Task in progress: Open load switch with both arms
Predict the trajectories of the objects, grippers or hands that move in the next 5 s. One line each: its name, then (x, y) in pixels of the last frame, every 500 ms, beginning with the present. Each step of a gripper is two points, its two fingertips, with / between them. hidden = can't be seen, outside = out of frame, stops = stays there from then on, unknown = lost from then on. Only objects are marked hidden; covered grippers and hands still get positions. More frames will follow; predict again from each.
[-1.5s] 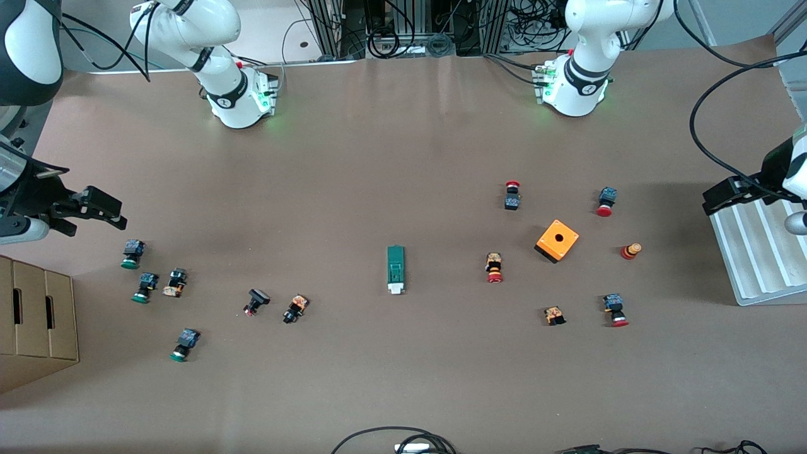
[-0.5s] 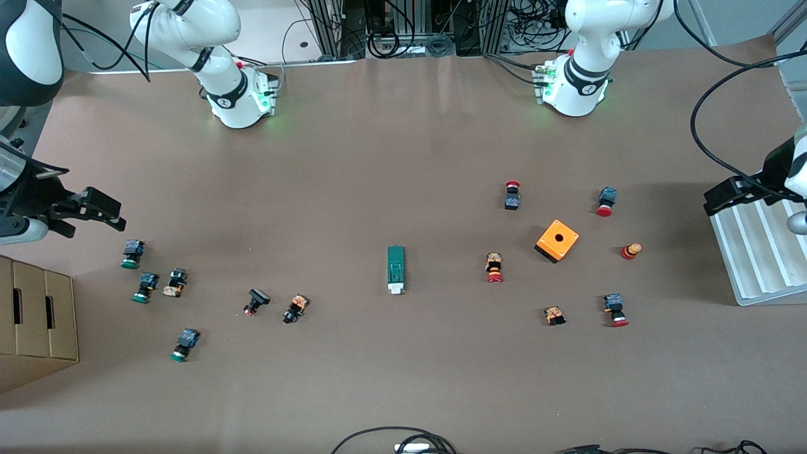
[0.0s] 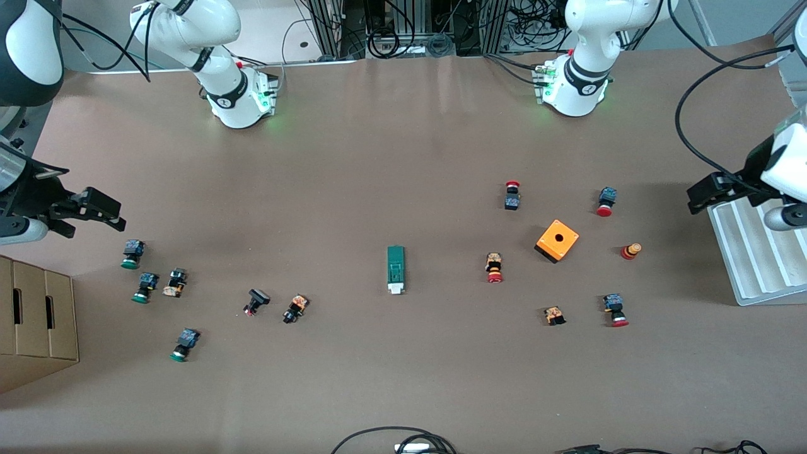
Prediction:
robot's left gripper: (694, 209)/(749, 201) (675, 207)/(731, 202) (641, 200)/(698, 200) (625, 197)/(682, 196) (629, 190)/(688, 188) (566, 171)/(621, 165) (468, 108)/(522, 97) (414, 90)/(462, 75) (374, 100)/(416, 87) (372, 140)/(411, 128) (368, 181)/(406, 173)

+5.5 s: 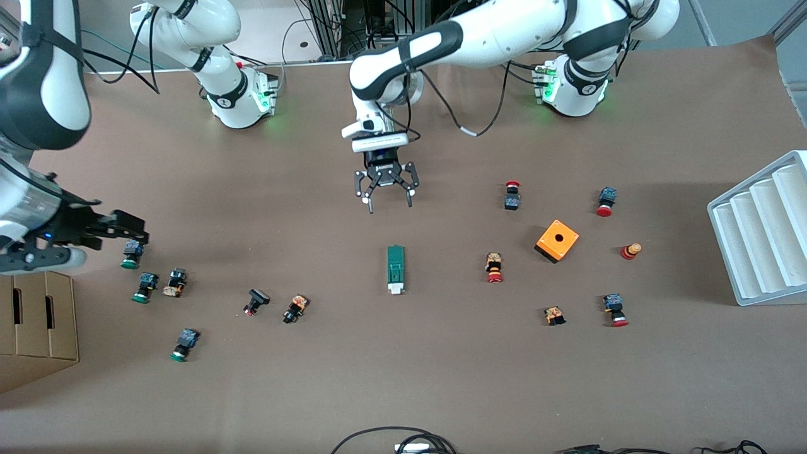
robot's left gripper: (373, 214)/(409, 208) (377, 229)/(411, 225) (379, 234)/(412, 231) (379, 244)/(412, 241) (378, 247)/(410, 245) (379, 251)/(411, 248) (383, 255)/(415, 252) (381, 257)/(413, 254) stops
robot's right gripper: (103, 245)/(146, 240) (161, 256)/(199, 262) (235, 256)/(267, 277) (290, 260)/(315, 290) (331, 260)/(347, 293) (359, 261)/(370, 295) (380, 269)/(385, 302) (391, 275)/(394, 305) (397, 279)/(398, 305) (398, 280)/(398, 307) (399, 285)/(395, 313)

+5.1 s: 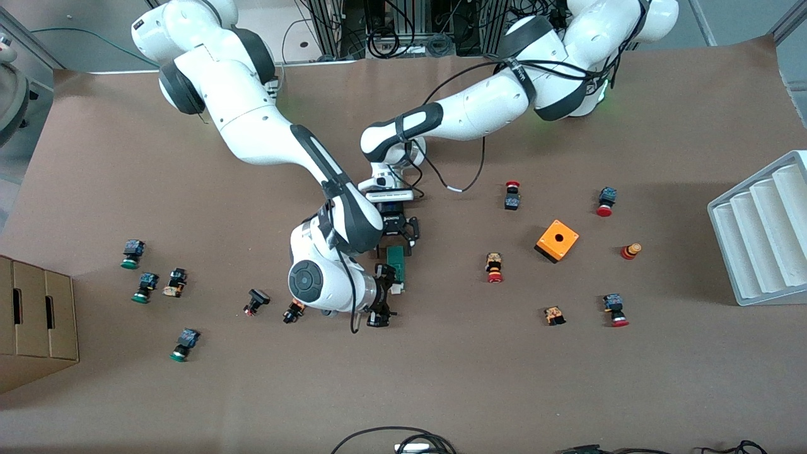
robot's right gripper: (399, 285)/(395, 314) (398, 288)/(394, 314) (399, 283)/(396, 303) (402, 280)/(399, 298) (402, 280)/(400, 297) (402, 281)/(400, 296) (402, 282)/(400, 296) (402, 281)/(400, 295) (402, 279)/(400, 294) (402, 272)/(400, 287) (403, 266)/(402, 280)

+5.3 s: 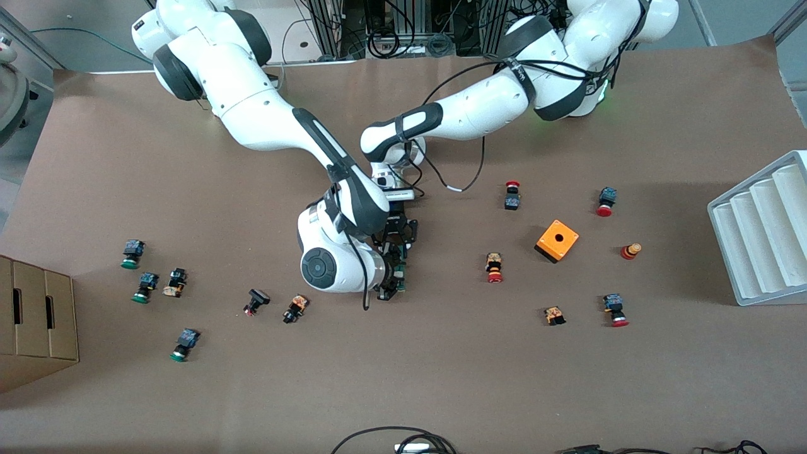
robot's right gripper: (403, 265)/(402, 279) (401, 262)/(400, 276) (400, 262)/(399, 275) (398, 261)/(397, 273) (397, 258)/(397, 268) (397, 257)/(396, 265) (397, 255)/(397, 262) (397, 253)/(396, 260) (396, 254)/(396, 260) (394, 255)/(394, 262) (383, 254)/(383, 273)

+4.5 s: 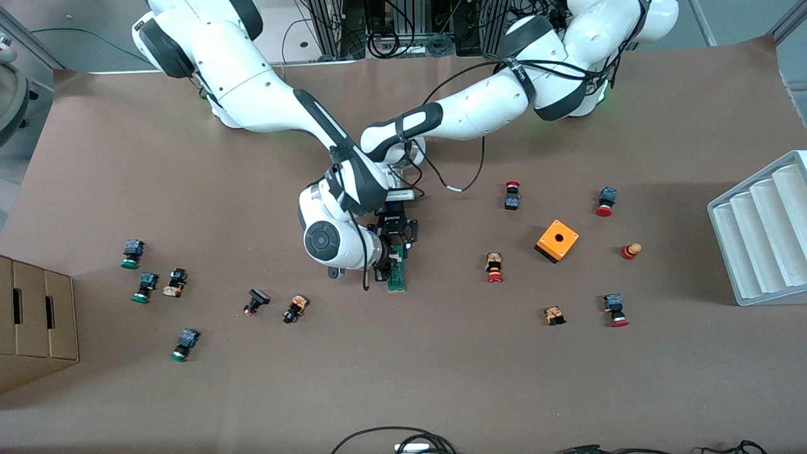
robot's left gripper: (387, 261)/(405, 259) (387, 261)/(405, 259) (384, 260)/(406, 258) (380, 258)/(411, 254) (379, 255)/(410, 250) (368, 244)/(401, 238) (361, 228)/(396, 220) (355, 213)/(393, 204) (365, 198)/(407, 188) (373, 181)/(419, 173) (400, 179)/(449, 173)
robot's right gripper: (395, 255)/(395, 261) (387, 253)/(387, 270) (325, 249)/(335, 286) (196, 254)/(224, 279) (91, 229)/(133, 233) (36, 222)/(82, 216) (41, 231)/(88, 225) (40, 232)/(87, 226) (42, 232)/(90, 226) stops

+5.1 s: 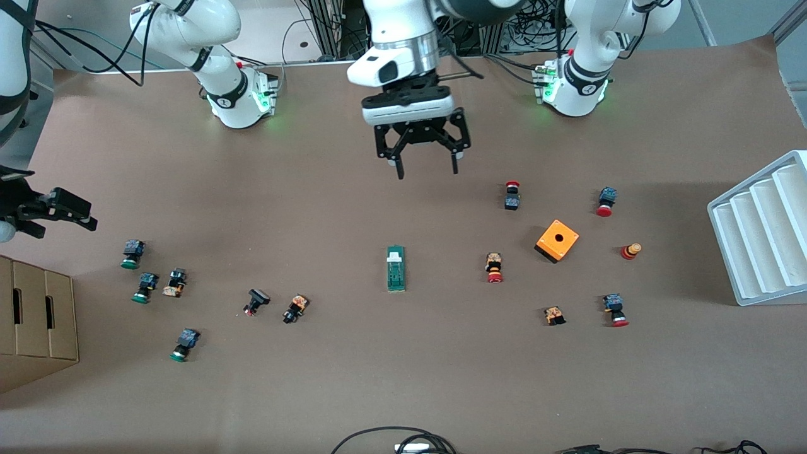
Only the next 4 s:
robot's left gripper: (404, 178)/(454, 173) (444, 181)/(498, 177) (509, 208)/(566, 204) (590, 230)/(648, 227) (670, 234)/(723, 224) (714, 223)/(764, 214) (701, 219)/(750, 210) (696, 217)/(744, 209) (702, 212)/(752, 203)

